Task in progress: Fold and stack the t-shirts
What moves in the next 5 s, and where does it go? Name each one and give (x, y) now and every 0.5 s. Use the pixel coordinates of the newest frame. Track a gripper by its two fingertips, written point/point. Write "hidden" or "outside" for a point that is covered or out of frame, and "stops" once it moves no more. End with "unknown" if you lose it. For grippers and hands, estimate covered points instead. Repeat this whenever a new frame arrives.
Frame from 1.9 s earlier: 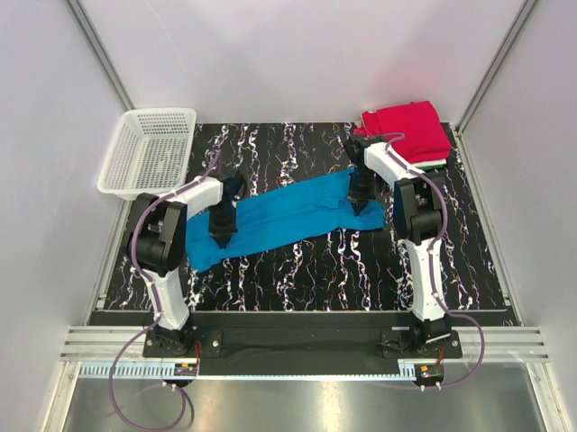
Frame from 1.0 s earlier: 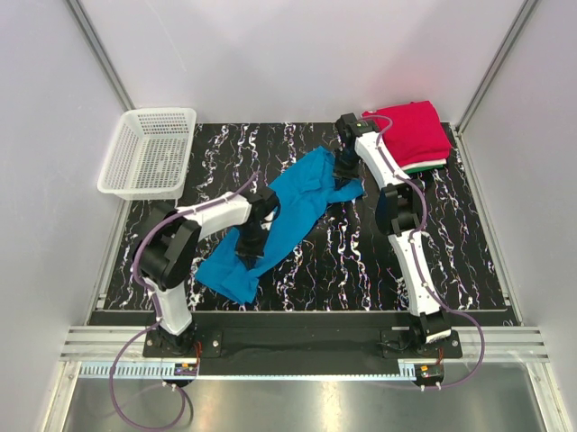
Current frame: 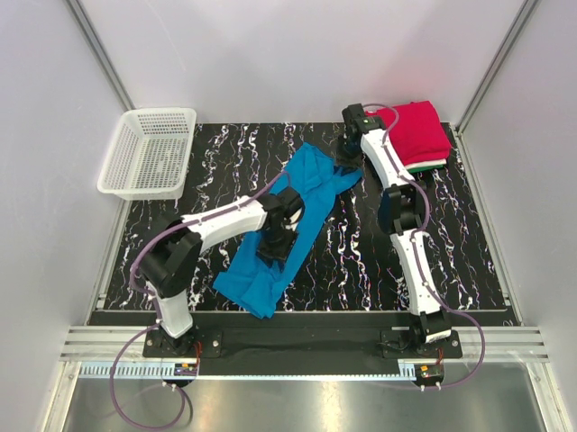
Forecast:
robot's left gripper: (272, 266)/(283, 270) (275, 213)/(288, 215) (290, 187)/(301, 187) (289, 192)/(300, 192) (287, 194)/(297, 195) (287, 193)/(287, 193) (285, 194)/(285, 194) (274, 191)/(274, 191) (267, 189)/(267, 189) (263, 191)/(270, 189) (267, 226)/(275, 227)
robot's right gripper: (335, 173)/(342, 174) (335, 150)/(344, 152) (309, 245)/(320, 246) (279, 264)/(288, 265) (279, 270)/(287, 271) (283, 270)/(284, 270) (292, 274)/(293, 274) (306, 266)/(308, 266) (318, 260)/(320, 260) (322, 239)/(328, 240) (314, 170)/(321, 171)

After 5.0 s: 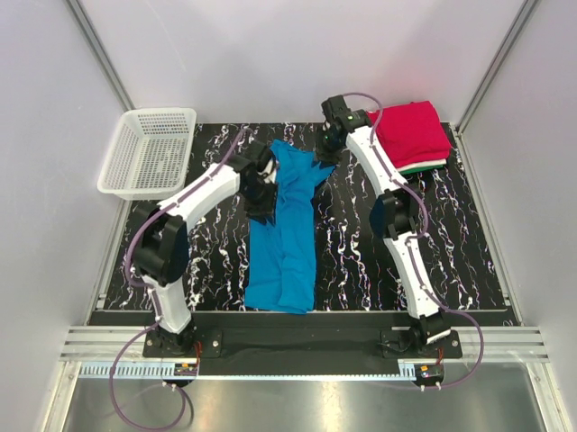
robot's left gripper: (266, 223)/(274, 223) (263, 246)/(269, 247) (265, 258)/(271, 259) (272, 262)/(277, 263) (273, 272)/(276, 272) (277, 281)/(277, 281) (276, 289)/(276, 289) (274, 284)/(281, 286) (268, 258)/(276, 259) (264, 255)/(273, 255) (249, 281)/(259, 281)
robot's right gripper: (313, 166)/(320, 168) (315, 185)/(321, 186) (312, 180)/(319, 182) (313, 164)/(321, 166) (313, 178)/(320, 180) (315, 177)/(315, 177) (314, 170)/(314, 170) (312, 166)/(319, 168) (316, 144)/(325, 147) (307, 257)/(318, 258) (310, 277)/(321, 278)

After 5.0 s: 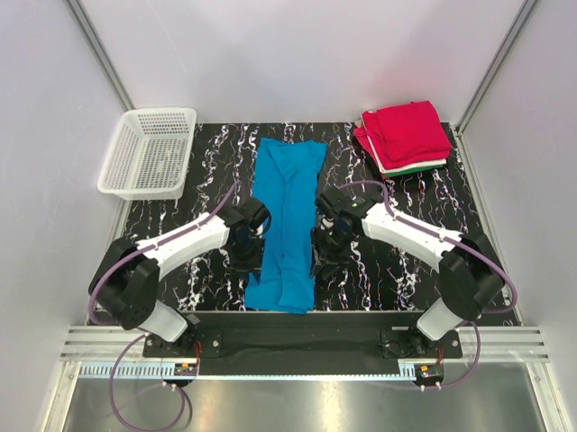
robot's left gripper: (250, 280)/(259, 280) (247, 293)/(257, 293) (253, 305)/(260, 305) (260, 311)/(265, 312) (257, 288)/(269, 288) (227, 259)/(241, 255) (257, 237)/(270, 235) (256, 254)/(268, 253) (259, 257)/(270, 257) (260, 260)/(269, 259) (259, 263)/(269, 262)
robot's right gripper: (311, 276)/(322, 277) (301, 287)/(312, 288) (303, 299)/(310, 299) (314, 303)/(321, 302) (312, 279)/(323, 278) (340, 240)/(352, 242) (305, 159)/(316, 162) (297, 170)/(307, 174) (288, 156)/(296, 161) (288, 161)/(297, 167) (283, 167)/(291, 173)

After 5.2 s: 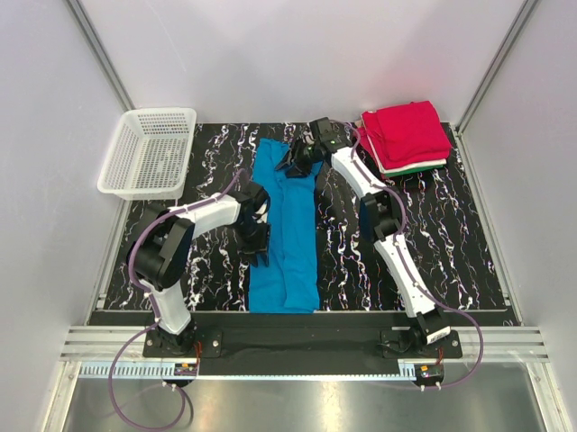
robot's left gripper: (258, 265)/(268, 264) (258, 265)/(268, 265) (259, 265)/(268, 265) (259, 266)/(269, 265) (259, 265)/(269, 264) (258, 266)/(268, 264) (264, 224)/(275, 222) (284, 173)/(295, 170) (276, 174)/(285, 171) (276, 173)/(285, 169) (275, 168)/(283, 163)
robot's right gripper: (276, 171)/(283, 176) (272, 172)/(279, 178) (267, 174)/(274, 180) (260, 179)/(267, 183) (276, 151)/(284, 156) (288, 169)/(298, 174) (303, 167)/(313, 171) (317, 204)/(328, 207) (300, 247)/(311, 249) (301, 267)/(311, 268) (302, 269)/(311, 271)

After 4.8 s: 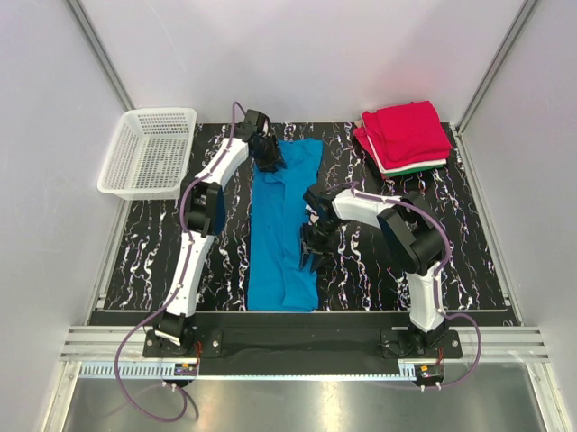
robot's left gripper: (275, 170)/(284, 166) (278, 167)/(288, 161) (281, 168)/(291, 162) (268, 166)/(279, 161) (230, 238)/(246, 233) (231, 284)/(247, 278) (237, 289)/(253, 283) (236, 295)/(252, 288) (237, 300)/(253, 293) (242, 302)/(257, 295) (251, 306)/(264, 299)
robot's right gripper: (301, 269)/(311, 270) (301, 268)/(313, 270) (288, 220)/(302, 223) (317, 243)/(331, 247) (333, 281)/(348, 284) (321, 291)/(337, 295) (306, 300)/(323, 303) (307, 304)/(324, 307) (301, 302)/(317, 304) (300, 301)/(315, 303) (295, 299)/(309, 301)

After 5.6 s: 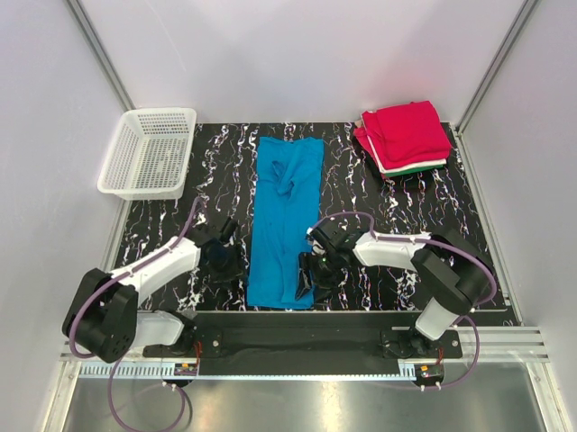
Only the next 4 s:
blue t-shirt: (286, 222) (286, 222) (286, 222) (286, 222) (286, 222) (286, 222) (287, 212) (290, 197) (290, 191)
robot's left gripper: (232, 287)/(247, 282) (236, 290)/(251, 286) (244, 292)/(258, 288) (249, 293)/(259, 290) (256, 295)/(260, 293) (258, 293)/(258, 293) (268, 269)/(268, 269) (273, 239)/(273, 239) (273, 220)/(273, 220)
robot's right gripper: (297, 297)/(312, 299) (302, 296)/(317, 298) (293, 294)/(308, 295) (297, 296)/(308, 298) (299, 297)/(305, 298) (304, 296)/(304, 296) (303, 278)/(303, 278) (313, 241)/(313, 241) (312, 214)/(312, 214)

